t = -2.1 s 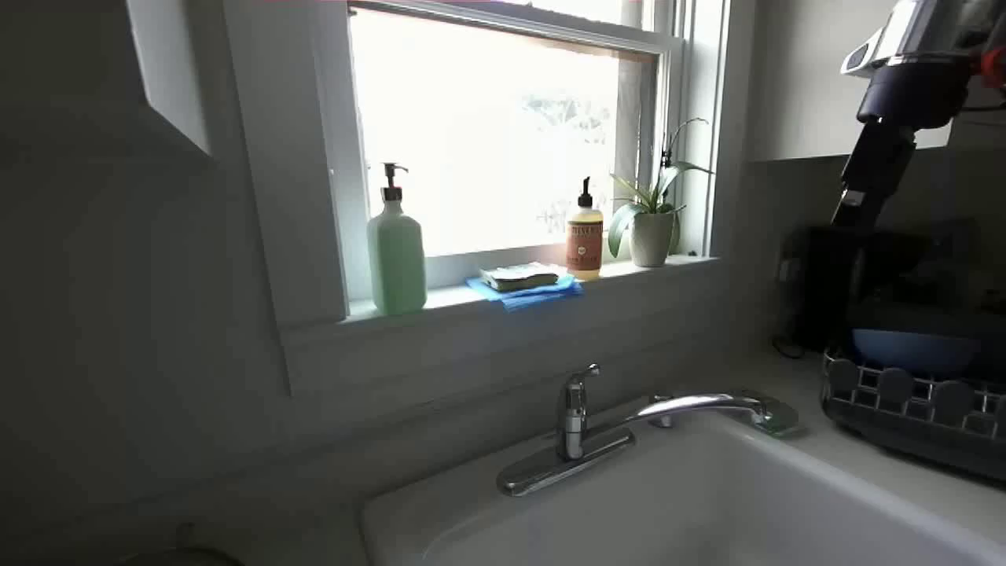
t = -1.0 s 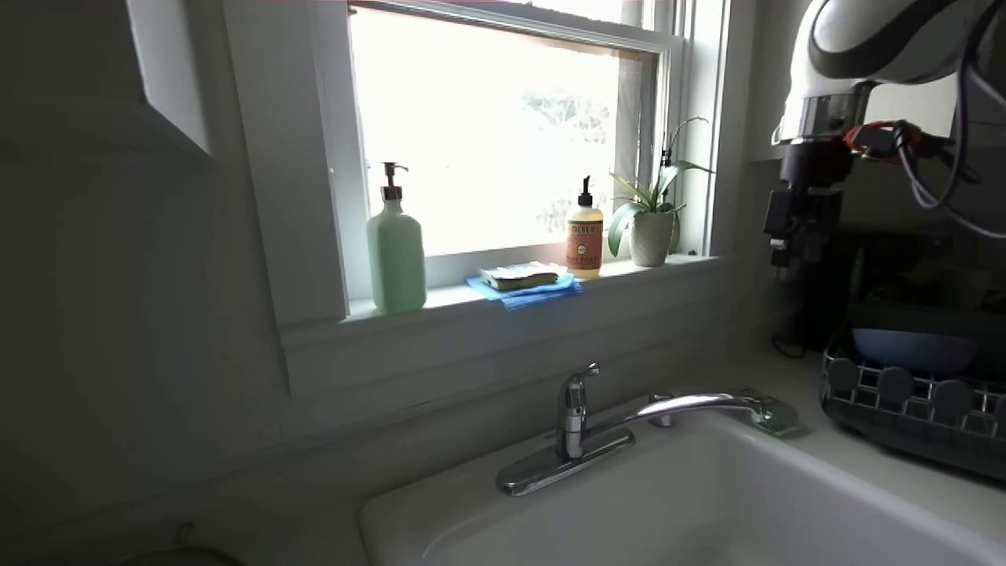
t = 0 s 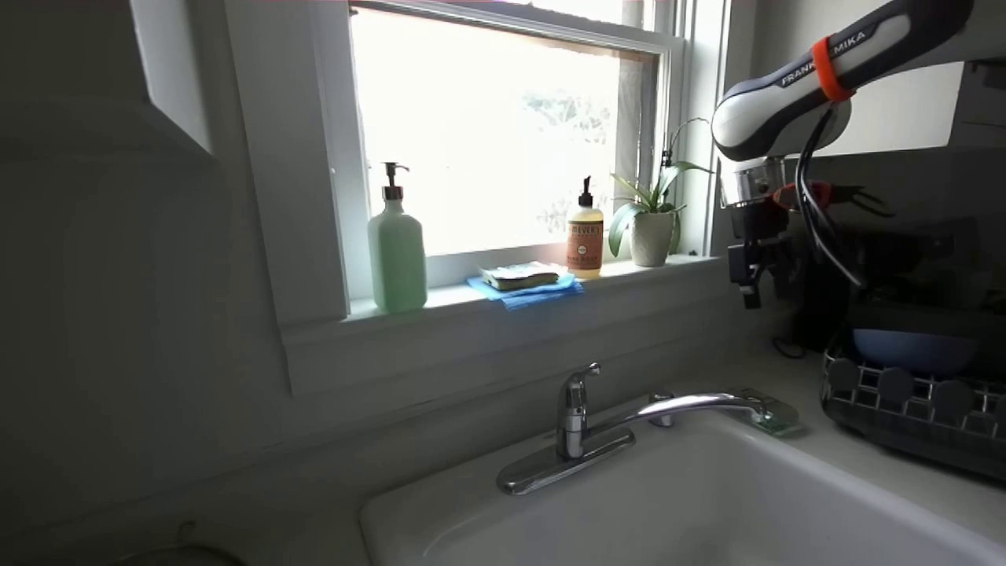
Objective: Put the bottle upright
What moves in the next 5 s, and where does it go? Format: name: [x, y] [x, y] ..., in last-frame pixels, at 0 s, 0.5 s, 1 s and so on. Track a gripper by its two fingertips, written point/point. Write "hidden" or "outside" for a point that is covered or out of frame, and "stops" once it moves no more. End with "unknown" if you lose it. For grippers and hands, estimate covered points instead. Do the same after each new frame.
clear soap pump bottle: [767, 412] [767, 412] [767, 412] [767, 412] [767, 411] [767, 411] [761, 400] [748, 377] [739, 375] [730, 374] [723, 369]
gripper: [785, 301]/[756, 311] [765, 331]/[736, 343] [753, 354]/[725, 366] [746, 375]/[719, 388] [741, 386]/[725, 394] [737, 391]/[728, 395] [736, 378]/[727, 383] [723, 353]/[714, 356] [717, 342]/[707, 345] stops

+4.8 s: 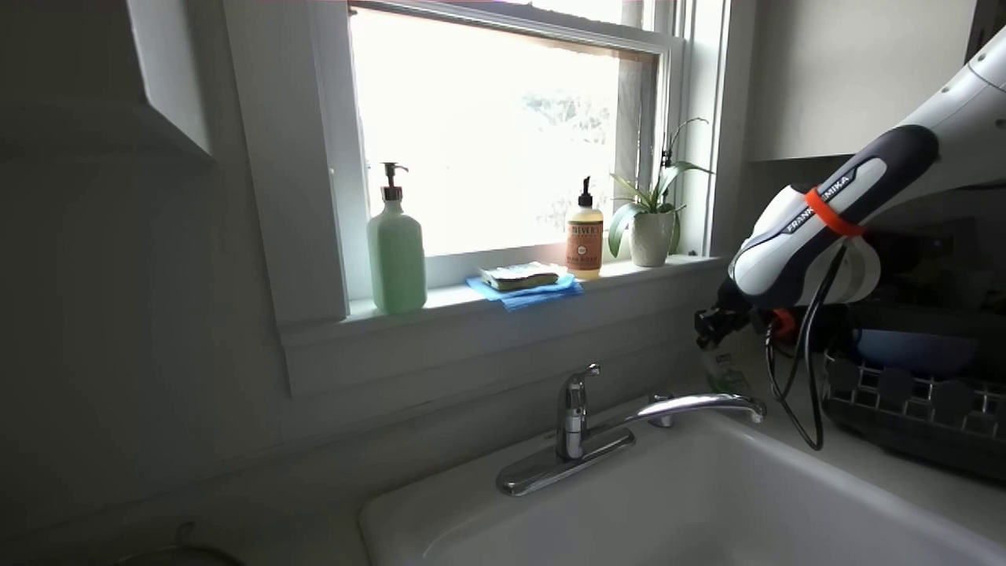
clear soap pump bottle: [725, 373] [721, 363] [723, 349] [728, 350] [720, 353] [707, 357] stops
gripper: [712, 345]/[701, 347] [712, 338]/[701, 341] [718, 327]/[707, 329] [728, 328]/[716, 331] [725, 331]/[713, 334] [707, 336]/[694, 338] [703, 330]/[690, 332] [703, 328]/[690, 329] [703, 329]/[690, 331] [714, 327]/[682, 331] [720, 326]/[680, 331]

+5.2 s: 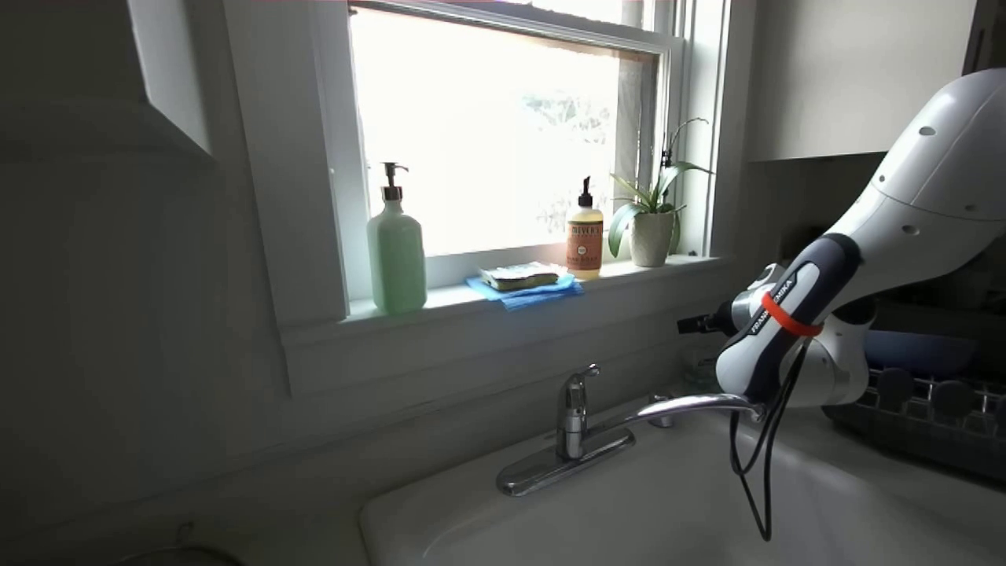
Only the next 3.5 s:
gripper: [720, 325]/[680, 330] [709, 311]/[671, 317] [715, 299]/[679, 311] [745, 295]/[711, 311] [766, 293]/[734, 313] [783, 288]/[749, 308] [792, 281]/[756, 300] [792, 280]/[756, 299]

